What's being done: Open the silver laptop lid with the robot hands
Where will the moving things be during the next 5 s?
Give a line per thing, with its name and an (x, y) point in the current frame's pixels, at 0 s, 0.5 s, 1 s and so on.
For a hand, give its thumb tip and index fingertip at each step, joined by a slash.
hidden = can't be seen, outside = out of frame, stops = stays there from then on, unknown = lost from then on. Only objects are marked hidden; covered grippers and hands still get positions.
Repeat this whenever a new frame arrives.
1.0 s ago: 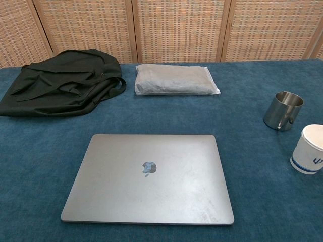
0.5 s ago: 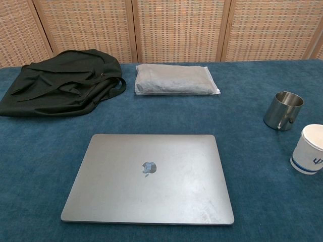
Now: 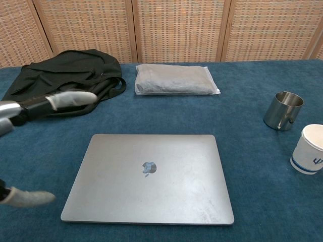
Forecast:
silver laptop: (150, 177) (150, 177) (150, 177) (151, 176) (152, 173) (155, 164) (157, 151) (159, 133) (161, 127) (160, 124) (158, 122)
left robot hand: (53, 197)/(96, 98) (119, 223)/(169, 146) (135, 228)/(186, 159) (144, 227)/(193, 164) (148, 221)/(192, 164) (151, 201)/(190, 155) (151, 170)/(183, 125) (151, 125)/(174, 82) (157, 108)/(175, 67) (146, 94)/(165, 60) (139, 88)/(156, 54)
right robot hand: outside outside outside outside outside outside outside outside (322, 136)/(310, 131) (298, 144)/(252, 144) (251, 151)/(216, 150)

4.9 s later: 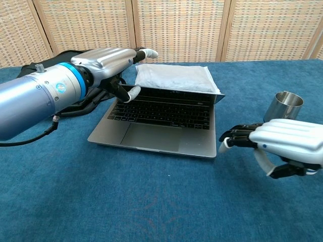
silver laptop: (158, 122) (157, 120) (157, 119) (157, 113) (158, 105) (159, 97) (160, 93) stops
left robot hand: (139, 88)/(157, 55) (135, 85)/(152, 52) (132, 82)/(149, 50) (119, 75)/(135, 45) (115, 64)/(128, 36) (122, 47)/(132, 18) (125, 36)/(134, 7) (124, 33)/(131, 6) (120, 24)/(127, 1) (110, 4)/(119, 0) outside
right robot hand: (257, 150)/(221, 151) (228, 152)/(197, 148) (220, 161)/(191, 160) (222, 160)/(193, 160) (223, 160)/(194, 160) (224, 159)/(195, 160) (222, 156)/(193, 159) (226, 156)/(196, 158) (237, 135)/(204, 137) (265, 85)/(225, 84) outside

